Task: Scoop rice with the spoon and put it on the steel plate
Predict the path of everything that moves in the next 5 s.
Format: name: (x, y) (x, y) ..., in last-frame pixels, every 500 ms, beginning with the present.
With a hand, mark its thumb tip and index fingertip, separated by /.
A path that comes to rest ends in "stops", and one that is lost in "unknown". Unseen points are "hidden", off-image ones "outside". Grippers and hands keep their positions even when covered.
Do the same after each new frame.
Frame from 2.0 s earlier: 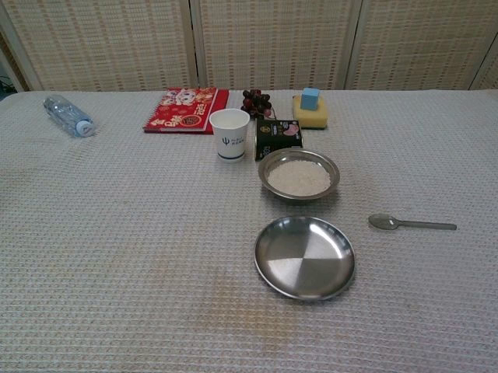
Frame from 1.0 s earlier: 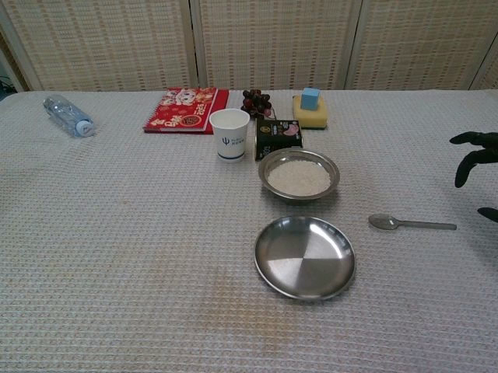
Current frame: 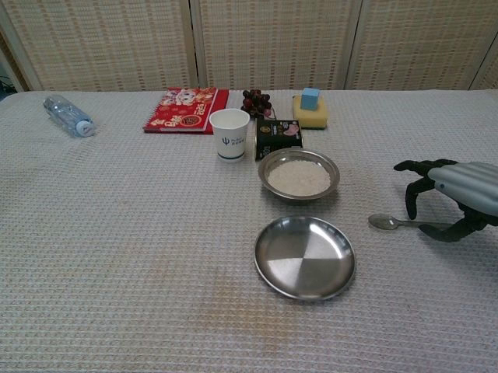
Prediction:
translucent gray plastic spoon: (410, 224) (410, 224) (411, 224) (415, 220) (413, 214) (410, 209) (410, 199) (378, 155) (346, 152) (327, 162) (319, 167)
five-fingered robot hand: (420, 227)/(412, 218) (415, 228)/(407, 219) (411, 228)/(405, 219) (413, 224)/(408, 216) (410, 218)/(408, 211) (408, 215)/(406, 207) (409, 204)/(406, 195) (378, 159)/(374, 152) (350, 154)/(346, 148) (332, 163)/(327, 157) (323, 168)/(319, 163)

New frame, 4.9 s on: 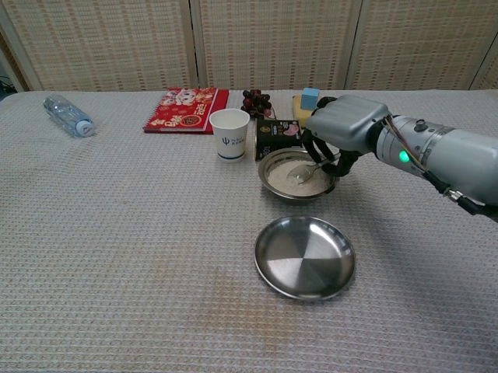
translucent gray plastic spoon: (317, 166) (324, 169) (345, 161) (322, 137) (293, 112) (265, 104) (251, 110) (242, 96) (243, 87) (269, 83) (326, 157)
five-fingered robot hand: (323, 167)/(318, 162) (324, 173)/(321, 167) (344, 163)/(341, 159) (320, 138)/(318, 133) (291, 113)/(290, 108) (262, 106)/(262, 100) (248, 111)/(247, 105) (242, 99)/(239, 96) (243, 90)/(239, 88) (272, 86)/(267, 79) (326, 163)/(319, 154)

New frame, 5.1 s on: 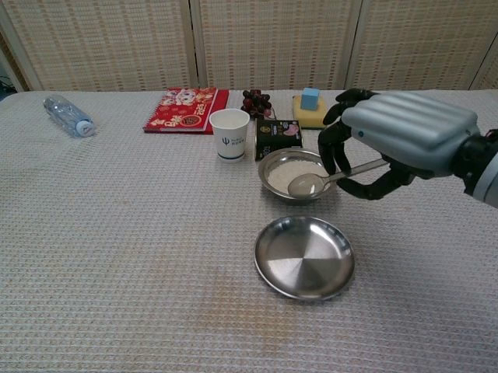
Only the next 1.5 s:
translucent gray plastic spoon: (338, 176) (305, 250) (297, 251) (297, 251)
five-fingered robot hand: (338, 182)/(331, 173) (308, 255)/(301, 247) (344, 248)/(311, 191) (447, 184)/(408, 95)

